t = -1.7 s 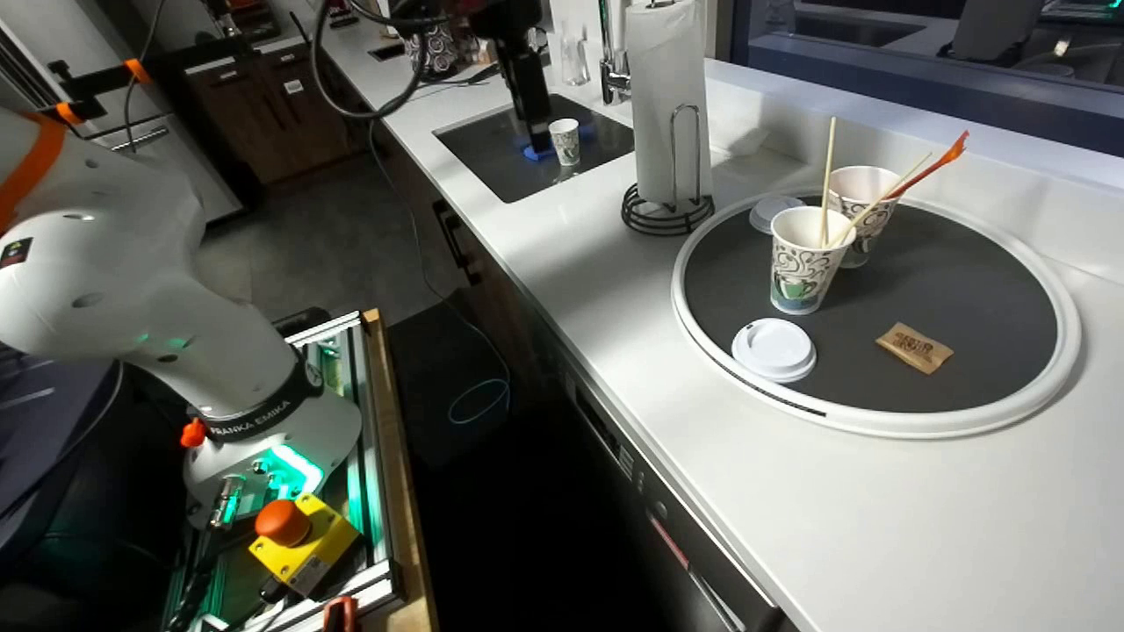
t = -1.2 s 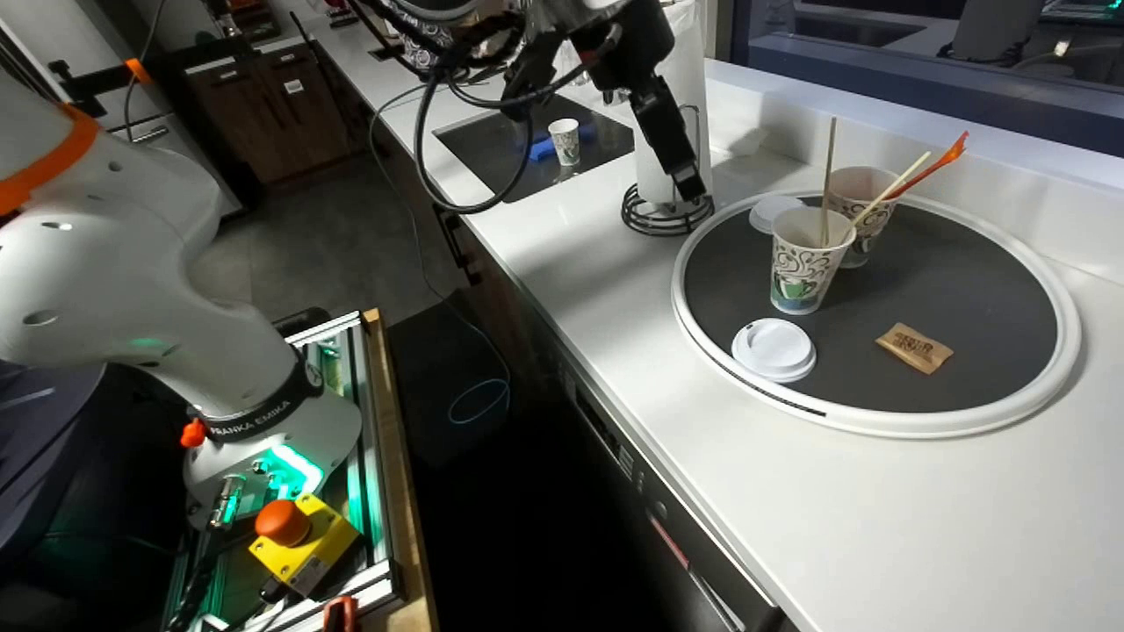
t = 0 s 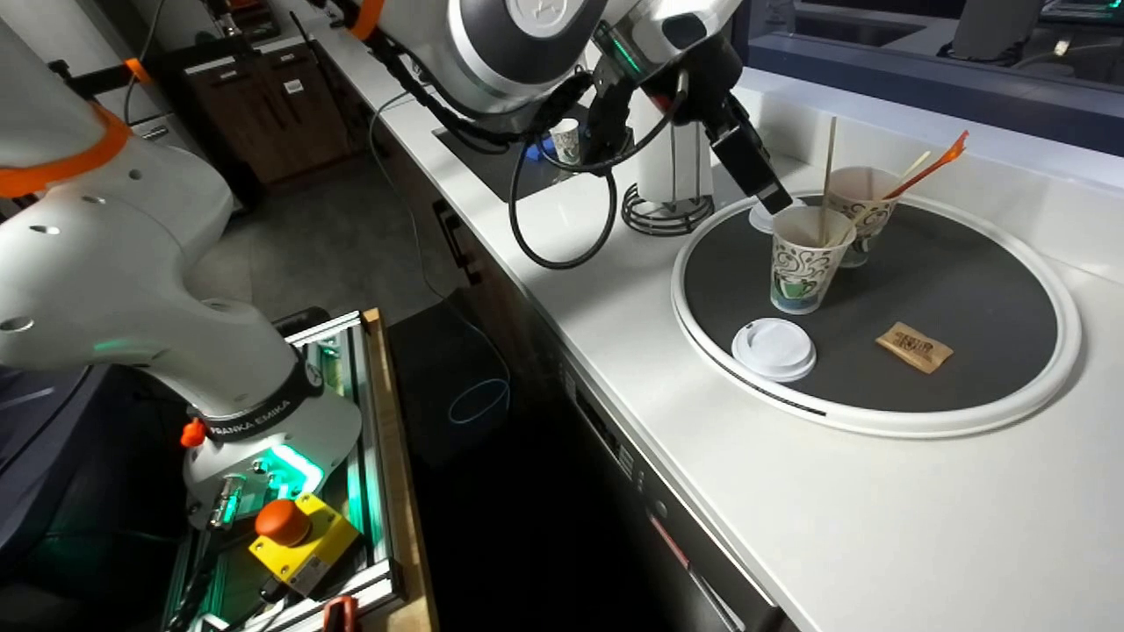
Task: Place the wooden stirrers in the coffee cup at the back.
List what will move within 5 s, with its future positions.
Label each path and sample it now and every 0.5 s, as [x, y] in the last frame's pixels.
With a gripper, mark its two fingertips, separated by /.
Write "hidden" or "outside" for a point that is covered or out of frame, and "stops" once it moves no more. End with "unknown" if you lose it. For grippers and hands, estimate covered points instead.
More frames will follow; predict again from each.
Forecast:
wooden stirrer: [859, 219] [859, 219] [859, 219] [859, 219] [859, 219] [859, 219] [859, 219] [859, 219] [856, 217] [845, 202] [847, 168]
gripper: [782, 204]/[761, 164] [825, 186]/[792, 151] [886, 184]/[841, 153] [848, 211]/[810, 180] [852, 210]/[812, 180] [855, 192]/[815, 169] [852, 217]/[820, 191] [871, 223]/[841, 195] [891, 213]/[865, 192] [880, 203]/[874, 197] [881, 168]/[880, 166]

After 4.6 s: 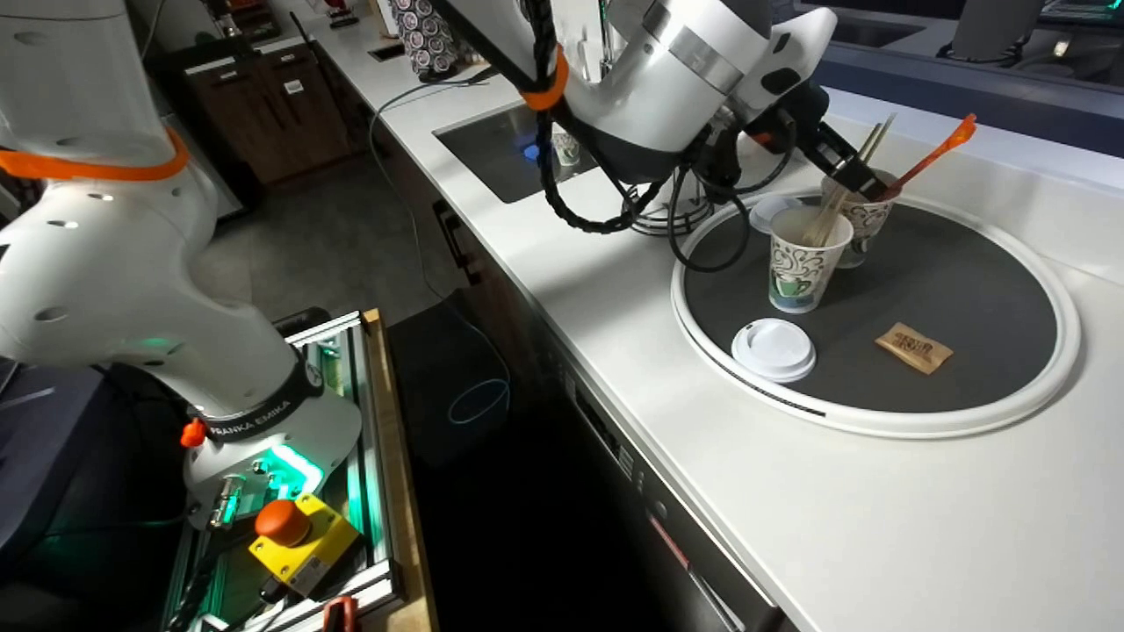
wooden stirrer: [841, 197] [849, 160] [859, 111] [877, 72] [891, 47] [884, 112] [896, 177] stops
wooden stirrer: [829, 207] [805, 204] [845, 212] [846, 213] [846, 214] [846, 214] [846, 214] [846, 214] [846, 214] [846, 214] [837, 210]
gripper: [880, 194]/[877, 192] [884, 158]/[882, 157] [905, 97]/[904, 96] [943, 1]/outside [939, 14]/[938, 12] [925, 88]/[923, 85] [938, 105]/[922, 81] [890, 135]/[869, 99] [877, 177]/[858, 140] [894, 185]/[873, 158] [892, 174]/[885, 166]

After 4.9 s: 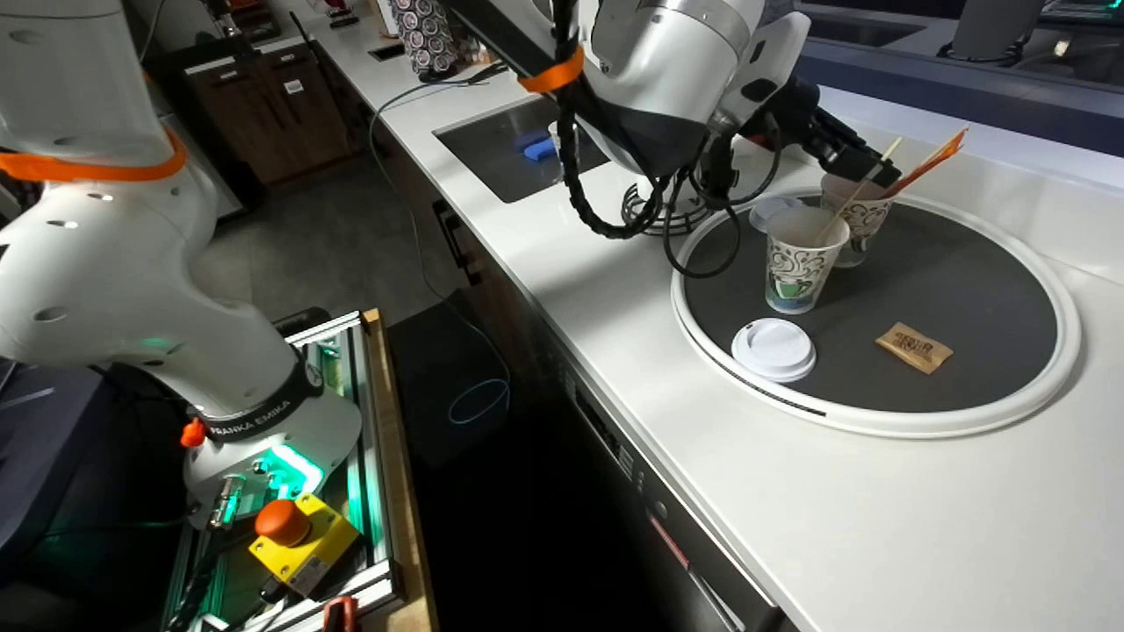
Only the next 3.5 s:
wooden stirrer: [840, 212] [824, 189] [859, 103] [894, 40] [907, 60] [908, 105] [908, 145] [908, 177]
gripper: [893, 179]/[884, 168] [885, 146]/[883, 144] [928, 31]/[925, 29] outside outside [952, 56]/[946, 45] [936, 28]/outside [851, 121]/[826, 78]

